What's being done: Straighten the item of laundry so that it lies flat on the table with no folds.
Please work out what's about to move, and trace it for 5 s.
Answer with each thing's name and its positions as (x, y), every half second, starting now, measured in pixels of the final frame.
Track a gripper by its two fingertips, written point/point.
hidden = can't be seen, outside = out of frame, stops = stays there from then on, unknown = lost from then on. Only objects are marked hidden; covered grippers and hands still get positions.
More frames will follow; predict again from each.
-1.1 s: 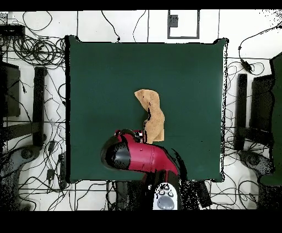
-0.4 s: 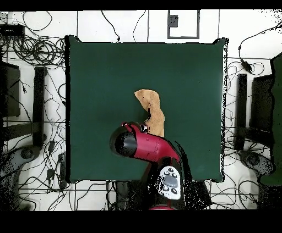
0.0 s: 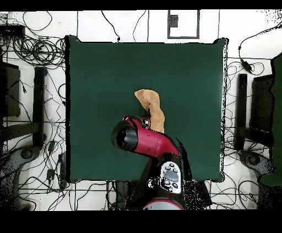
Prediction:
tan cloth: (152, 115) (152, 115) (152, 115) (154, 115) (154, 114) (154, 113) (153, 112) (153, 111) (152, 111) (151, 110) (146, 109)
gripper: (137, 116)/(145, 118) (138, 107)/(146, 110) (142, 98)/(150, 103) (145, 97)/(152, 102) (146, 95)/(153, 101) (146, 94)/(152, 100) (147, 91)/(153, 97) (149, 93)/(151, 95) (150, 93)/(150, 94) (147, 94)/(148, 94) (137, 95)/(137, 95)

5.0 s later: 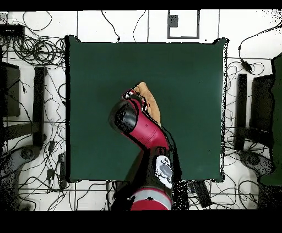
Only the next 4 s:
tan cloth: (148, 109) (135, 109) (119, 116) (106, 129) (123, 135) (145, 116) (139, 110) (148, 102) (148, 102)
gripper: (141, 95)/(142, 95) (127, 97)/(127, 98) (112, 107)/(113, 107) (107, 129)/(107, 129) (125, 123)/(125, 123) (144, 109)/(144, 110) (136, 107)/(140, 111) (132, 105)/(139, 113) (132, 101)/(139, 109)

